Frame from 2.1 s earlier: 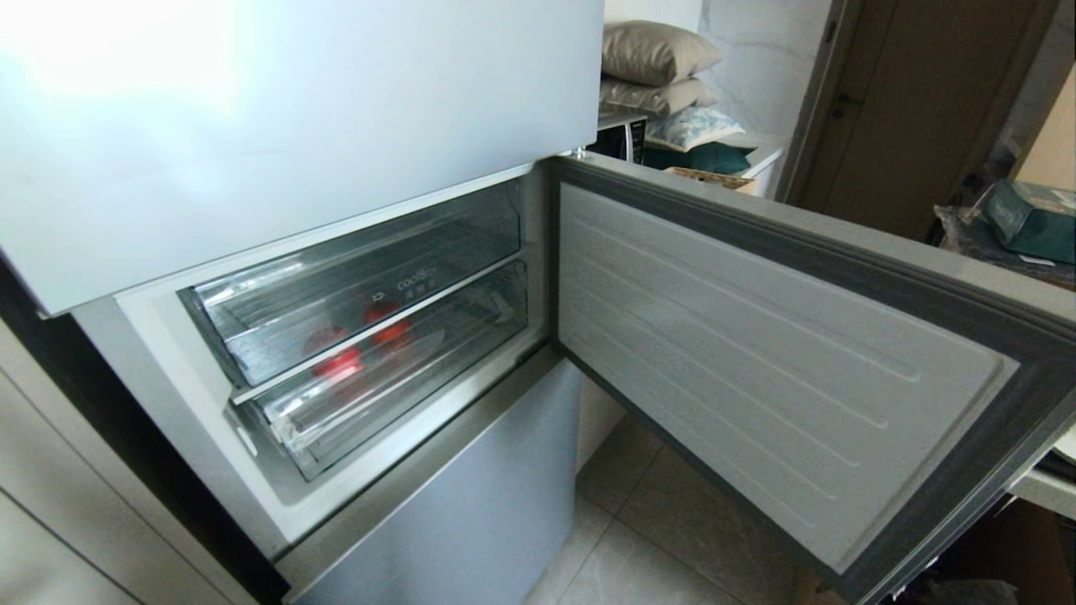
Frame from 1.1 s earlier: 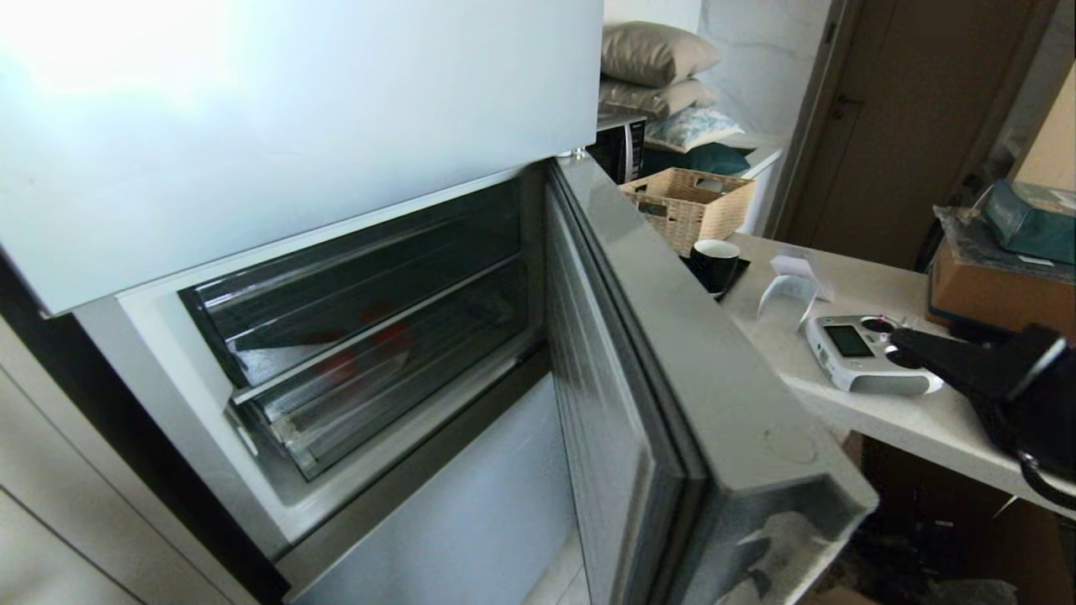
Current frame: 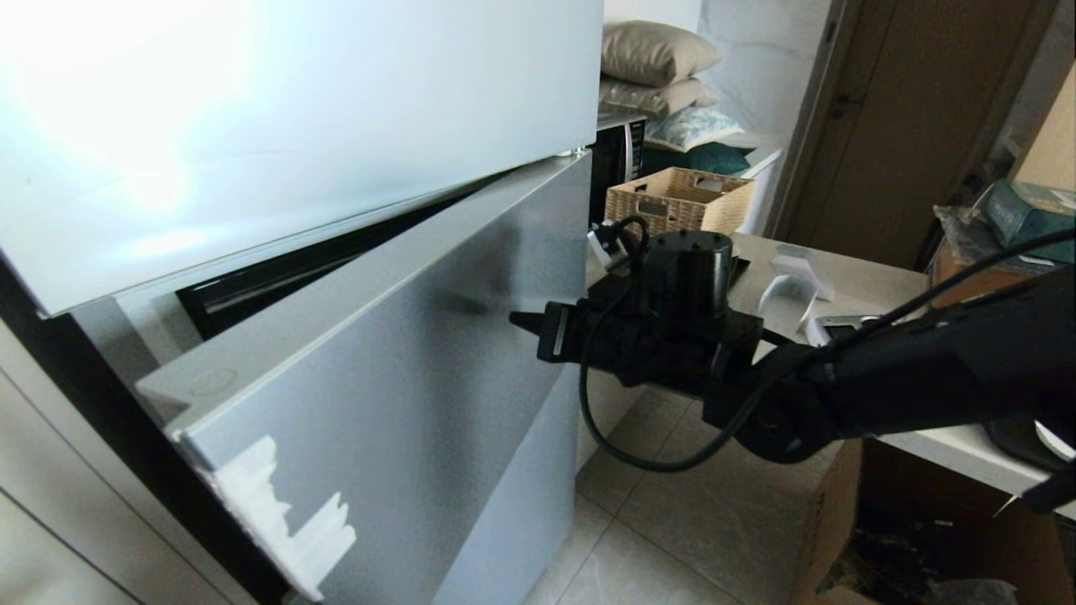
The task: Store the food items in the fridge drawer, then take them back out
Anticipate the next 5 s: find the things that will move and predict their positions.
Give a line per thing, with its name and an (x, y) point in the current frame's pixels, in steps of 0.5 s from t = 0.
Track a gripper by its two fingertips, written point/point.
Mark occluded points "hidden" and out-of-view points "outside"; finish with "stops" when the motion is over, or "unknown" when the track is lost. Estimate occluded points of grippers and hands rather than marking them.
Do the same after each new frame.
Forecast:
silver fridge door: (395, 395) (350, 356) stops
robot's right gripper: (511, 314)/(512, 314) (473, 323)/(474, 323) (551, 359)/(552, 359) (863, 373)/(865, 372) (1066, 565)/(1068, 564) outside outside stops

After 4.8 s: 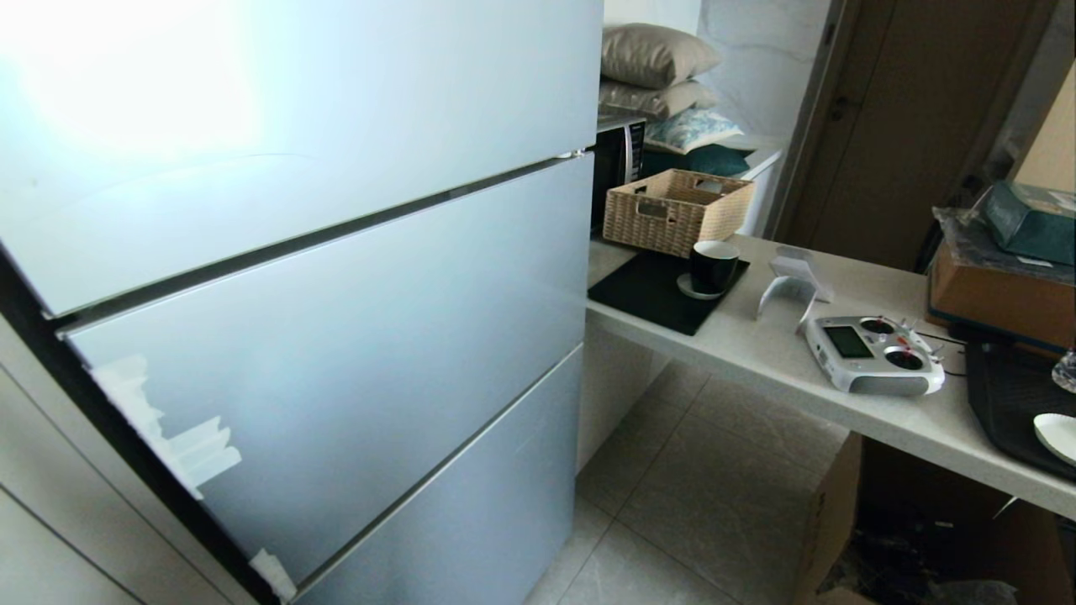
silver fridge door: (350, 356) (350, 356) (350, 356) (350, 356) (350, 356) (350, 356) (353, 361) (361, 371) (374, 383) (362, 370) (350, 356)
robot's left gripper: outside outside (32, 382)/(35, 380) (94, 367)/(98, 365) (110, 370)/(113, 368) (129, 398)/(132, 396) (147, 415)/(151, 413) (156, 422)/(158, 420) (187, 525)/(188, 526) outside (32, 426)/(35, 425)

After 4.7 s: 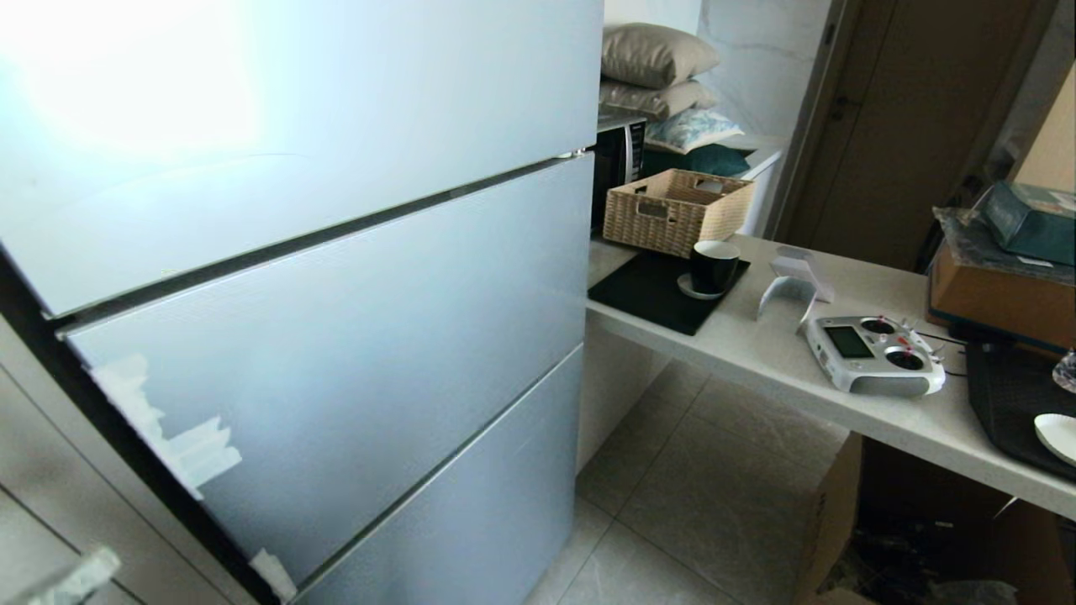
silver fridge door: (350, 356) (350, 356) (350, 356) (352, 358) (359, 363) (379, 372) (410, 386) (442, 398) (635, 408) (726, 383) (765, 347)
robot's left gripper: (89, 523)/(91, 523) (6, 397)/(10, 395) (51, 373)/(55, 371) (107, 367)/(111, 365) (150, 384)/(154, 382) (197, 401)/(200, 400) (252, 424)/(254, 424) (226, 546)/(226, 548) outside (25, 582)/(29, 583) outside

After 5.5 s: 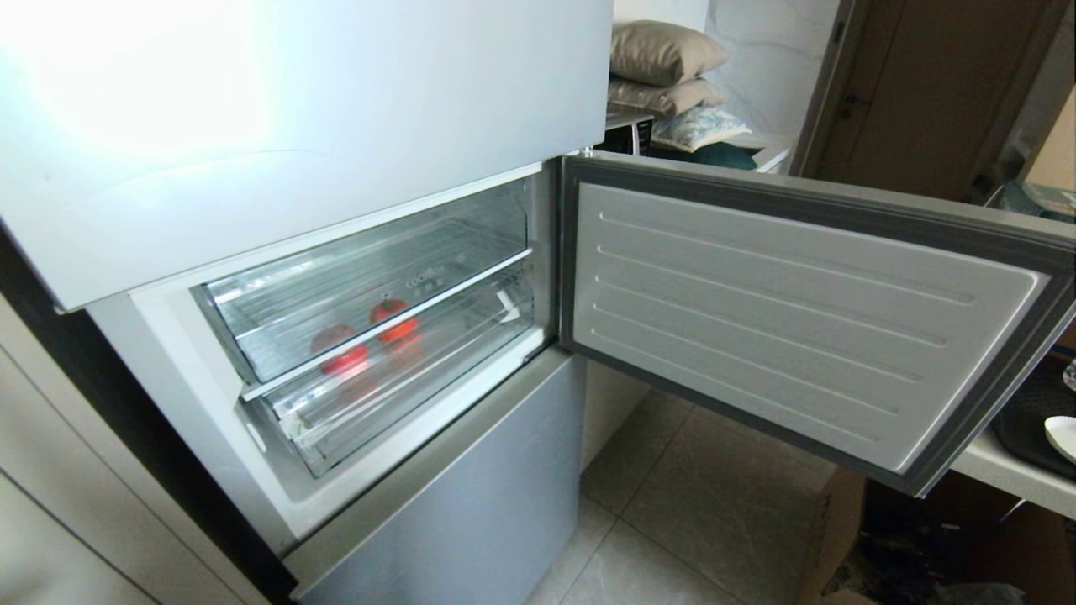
silver fridge door: (807, 308) (807, 314) (816, 322) (927, 363) (1011, 395) (1063, 462) hidden hidden hidden hidden hidden
clear plastic drawer: (395, 356) (394, 356) (405, 355) (545, 337) (700, 353) (858, 380) (915, 403) (945, 415) stops
red apple: (341, 351) (341, 352) (351, 351) (485, 324) (618, 327) (754, 339) (813, 353) (844, 361) stops
small orange pumpkin: (395, 321) (394, 321) (404, 321) (532, 307) (669, 316) (810, 336) (873, 354) (906, 363) stops
robot's right gripper: outside outside outside outside outside outside outside (1074, 570)/outside (870, 477)/(917, 473) (815, 430)/(876, 426) (794, 429)/(869, 424)

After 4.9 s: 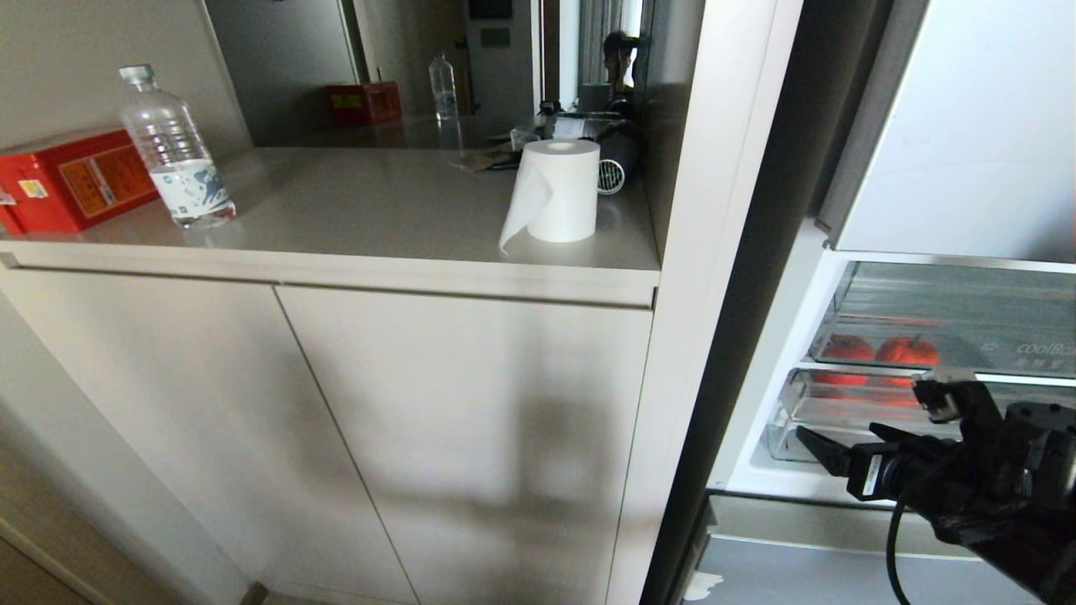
clear plastic drawer: (945, 415) (945, 415) (945, 415) (945, 415) (945, 415) (945, 415) (955, 426) (962, 435) (965, 439) stops
red apple: (844, 361) (844, 361) (844, 361) (844, 361) (844, 361) (844, 361) (850, 370) (853, 377) (855, 381) stops
small orange pumpkin: (906, 363) (906, 363) (906, 363) (906, 363) (906, 363) (906, 363) (915, 372) (921, 379) (924, 382) stops
robot's right gripper: (797, 429)/(871, 424) (784, 421)/(865, 417) (778, 412)/(859, 411) (766, 410)/(845, 410) (766, 409)/(813, 408) (778, 405)/(781, 405) (791, 419)/(794, 418) (820, 462)/(822, 462) (833, 457)/(836, 457) (844, 445)/(847, 445) (843, 441)/(866, 441)

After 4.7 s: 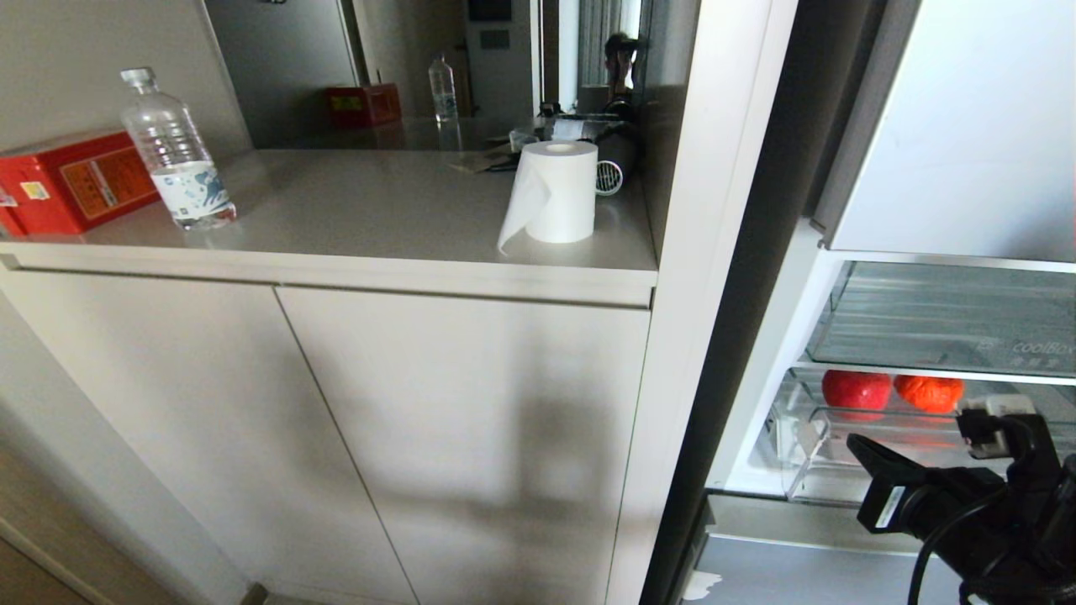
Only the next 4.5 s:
clear plastic drawer: (968, 445) (968, 445) (968, 445) (968, 445) (970, 447) (978, 457) (992, 477) (1005, 495) (1017, 514) (1031, 534)
red apple: (857, 387) (857, 387) (857, 387) (857, 387) (858, 388) (866, 399) (880, 422) (897, 447) (912, 467) (928, 489)
small orange pumpkin: (928, 387) (928, 387) (928, 387) (928, 387) (929, 388) (938, 398) (957, 419) (976, 442) (994, 462) (1011, 483)
robot's right gripper: (854, 436)/(856, 436) (839, 424)/(882, 423) (864, 386)/(944, 391) (856, 378)/(944, 385) (847, 388)/(936, 394) (860, 406)/(952, 410) (895, 439)/(998, 442) (923, 481)/(1030, 480) (941, 500)/(1051, 498) (971, 532)/outside

